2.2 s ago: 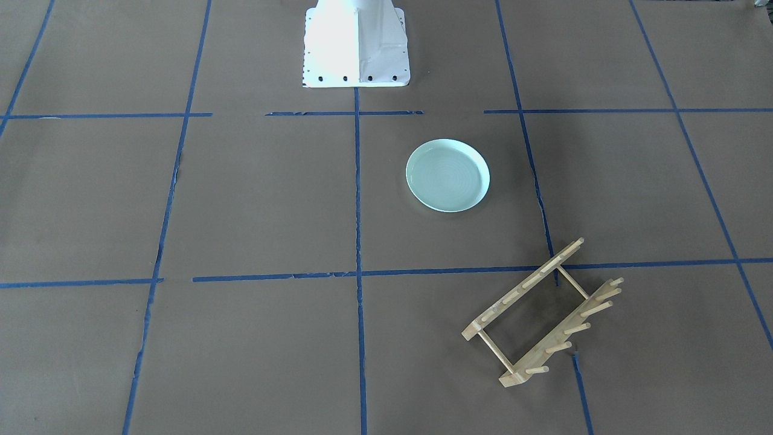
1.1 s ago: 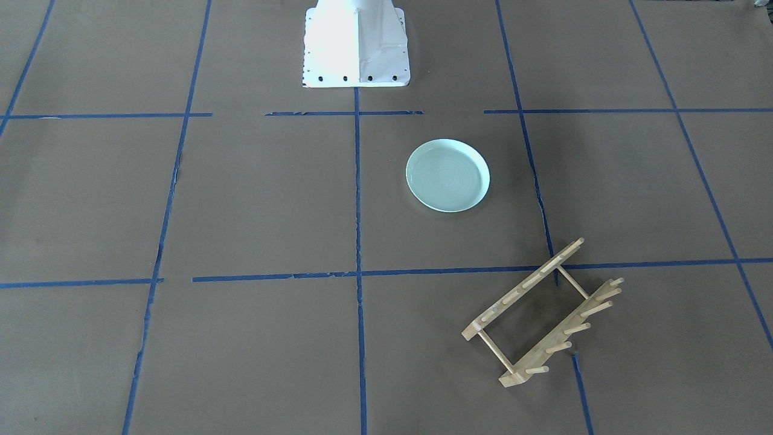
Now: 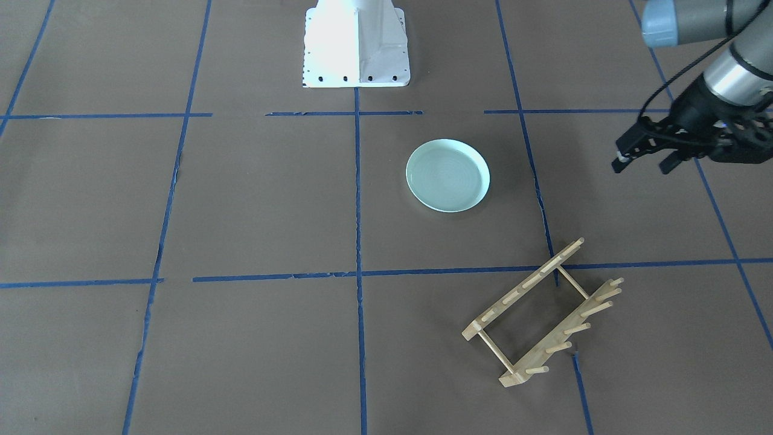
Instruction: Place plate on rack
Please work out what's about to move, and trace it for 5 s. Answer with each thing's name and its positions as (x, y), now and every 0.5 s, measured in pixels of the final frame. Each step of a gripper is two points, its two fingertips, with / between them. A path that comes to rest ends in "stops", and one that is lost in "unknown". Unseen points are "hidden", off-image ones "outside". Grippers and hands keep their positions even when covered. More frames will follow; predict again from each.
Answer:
light blue plate: (448, 175) (448, 175) (448, 175) (448, 175) (448, 175) (446, 176) (443, 177) (436, 179) (425, 188) (468, 209) (511, 229)
robot's left gripper: (661, 171)/(617, 170) (521, 164)/(481, 173) (461, 168)/(423, 186) (438, 174)/(402, 194) (431, 178)/(398, 195) (424, 188)/(407, 197) (414, 192)/(413, 193) (401, 187)/(400, 188) (382, 177)/(381, 177) (425, 163)/(424, 162) (498, 197)/(497, 197)

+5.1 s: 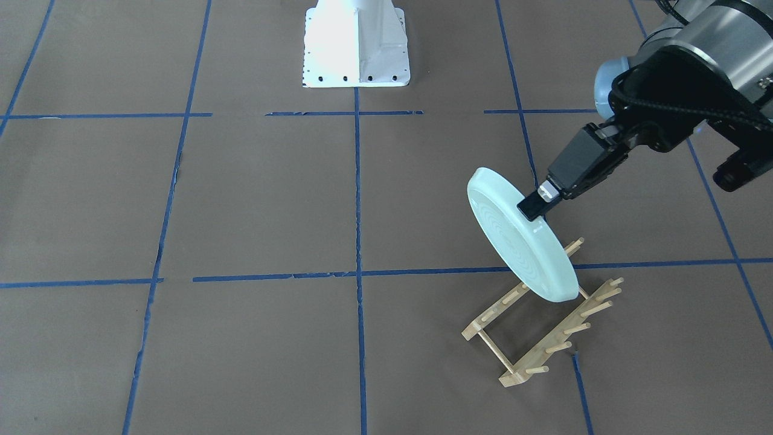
light blue plate: (523, 234) (562, 271) (584, 300) (576, 314) (565, 318) (554, 322) (546, 323) (541, 322) (537, 324) (534, 328) (530, 331)
robot's left gripper: (520, 214)/(520, 214) (594, 242)/(595, 242) (619, 286)/(619, 286) (598, 302)/(599, 301) (589, 311)/(589, 311) (569, 315)/(569, 315) (558, 316)/(558, 316) (551, 315)/(551, 315) (553, 316)/(553, 316) (554, 314)/(558, 316) (561, 290)/(545, 297)

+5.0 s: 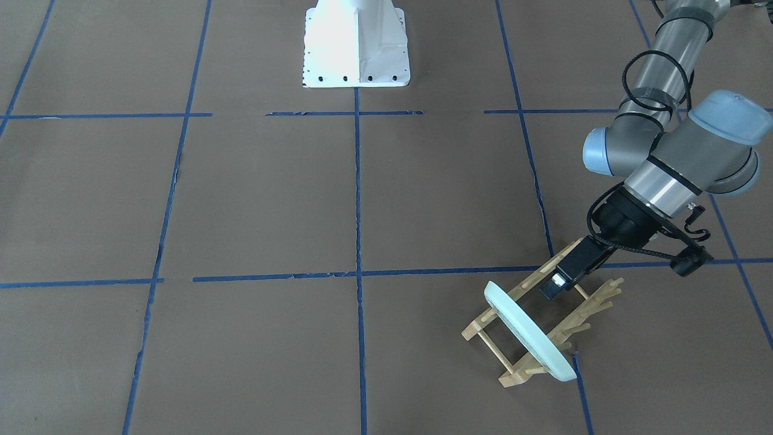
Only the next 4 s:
robot's left gripper: (561, 290)/(545, 297) (608, 256)/(570, 264) (709, 225)/(657, 223) outside/(770, 179) outside outside outside stops

